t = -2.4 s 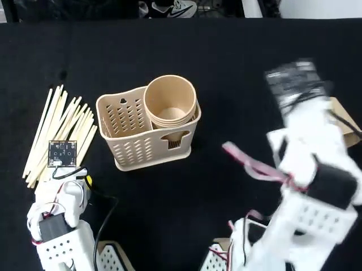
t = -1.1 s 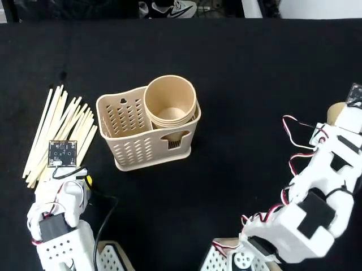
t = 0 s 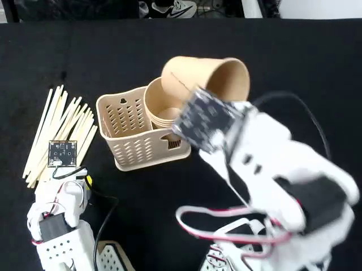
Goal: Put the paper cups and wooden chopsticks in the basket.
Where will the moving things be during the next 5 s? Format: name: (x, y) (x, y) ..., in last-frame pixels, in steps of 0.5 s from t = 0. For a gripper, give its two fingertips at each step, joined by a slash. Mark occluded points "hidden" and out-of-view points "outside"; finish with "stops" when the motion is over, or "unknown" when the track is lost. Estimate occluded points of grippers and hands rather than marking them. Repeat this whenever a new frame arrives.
brown paper cup: (206, 81) (200, 83) (194, 86) (188, 87) (182, 85) (172, 103) stops
left gripper: (63, 166)/(72, 167) (63, 166)/(72, 167) (63, 166)/(72, 167) (63, 166)/(72, 167) (63, 166)/(72, 167) (63, 166)/(72, 167) (63, 166)/(72, 167) (63, 166)/(72, 167) (58, 160)/(75, 162) (50, 146)/(75, 153) (49, 134)/(80, 143)
right gripper: (199, 99)/(213, 72) (191, 102)/(205, 74) (182, 104)/(197, 76) (175, 105)/(192, 77) (175, 100)/(194, 74) (146, 105)/(166, 79) (184, 93)/(206, 78) (246, 115)/(253, 114) (258, 118)/(265, 118) (259, 122)/(264, 122) (254, 123)/(260, 123)

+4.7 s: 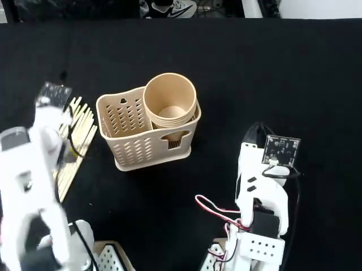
wooden chopsticks: (71, 150) (71, 150) (65, 145) (57, 133) (45, 109) (23, 81) (41, 77) (60, 72) (86, 77) (133, 112) (140, 113)
wooden chopsticks: (74, 155) (74, 155) (69, 149) (63, 142) hidden (76, 142) (74, 145) (72, 148) stops
left gripper: (45, 138)/(74, 148) (52, 131)/(84, 140) (64, 128)/(73, 130) (57, 115)/(65, 116) (42, 90)/(50, 89) (9, 73)/(16, 69) (26, 66)/(35, 61) (43, 58)/(53, 52) (63, 57)/(77, 51) (78, 80)/(103, 75) (39, 100)/(66, 97)

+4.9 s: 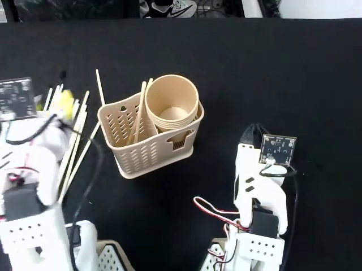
wooden chopsticks: (52, 138) (52, 138) (48, 137) (41, 136) (27, 110) (9, 99) (30, 90) (59, 80) (88, 71) (107, 93) (114, 120)
left gripper: (41, 95)/(67, 91) (33, 119)/(60, 120) (36, 129)/(53, 132) (37, 131)/(46, 134) (24, 105)/(32, 106) (1, 85)/(8, 83) (8, 61)/(13, 56) (46, 67)/(52, 62) (83, 72)/(91, 68) (97, 82)/(112, 79) (98, 85)/(117, 82)

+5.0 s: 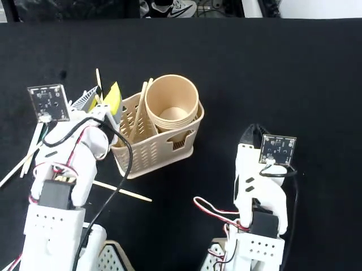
wooden chopsticks: (39, 130) (39, 130) (39, 130) (39, 130) (39, 130) (39, 130) (39, 130) (39, 132) (38, 133) (15, 135) hidden
left gripper: (98, 85)/(117, 82) (39, 111)/(62, 106) (61, 136)/(83, 142) (76, 149)/(91, 156) (85, 154)/(93, 159) (42, 164)/(58, 168) (18, 150)/(44, 158) (26, 139)/(44, 145) (34, 129)/(43, 132) (14, 117)/(22, 119) (2, 95)/(3, 93)

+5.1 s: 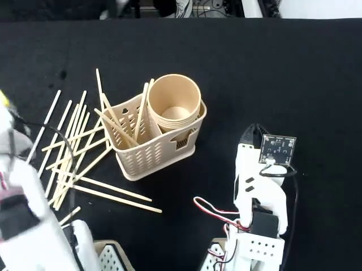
wooden chopsticks: hidden hidden (102, 91) (147, 114) stops
wooden chopsticks: (71, 148) hidden hidden (71, 148) (71, 148) (71, 148) (71, 148) (66, 143) (49, 130) (61, 115) (73, 100)
left gripper: (0, 90)/(0, 87) (54, 89)/(60, 85) (92, 95)/(106, 91) (84, 111)/(113, 110) (37, 110)/(65, 106) (48, 121)/(77, 122) (62, 127)/(88, 130) (66, 124)/(74, 126) (48, 114)/(56, 116) (50, 105)/(60, 104) (53, 97)/(64, 92)

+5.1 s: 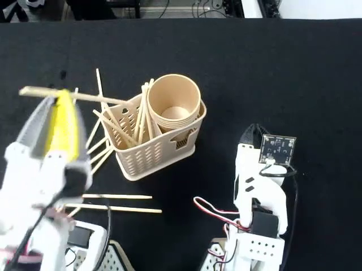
wooden chopsticks: (76, 97) (91, 107) (107, 118) (113, 122) stops
wooden chopsticks: (64, 140) (64, 140) (64, 140) (64, 140) (64, 140) (54, 139) (46, 118) (40, 101) (42, 94) (50, 83) (55, 82)
left gripper: (53, 95)/(64, 90) (52, 103)/(71, 99) (50, 111)/(77, 108) (42, 128)/(70, 131) (48, 125)/(75, 129) (54, 124)/(63, 126) (44, 105)/(53, 106) (36, 91)/(45, 91) (33, 90)/(44, 87) (24, 69)/(36, 61) (23, 66)/(38, 58)

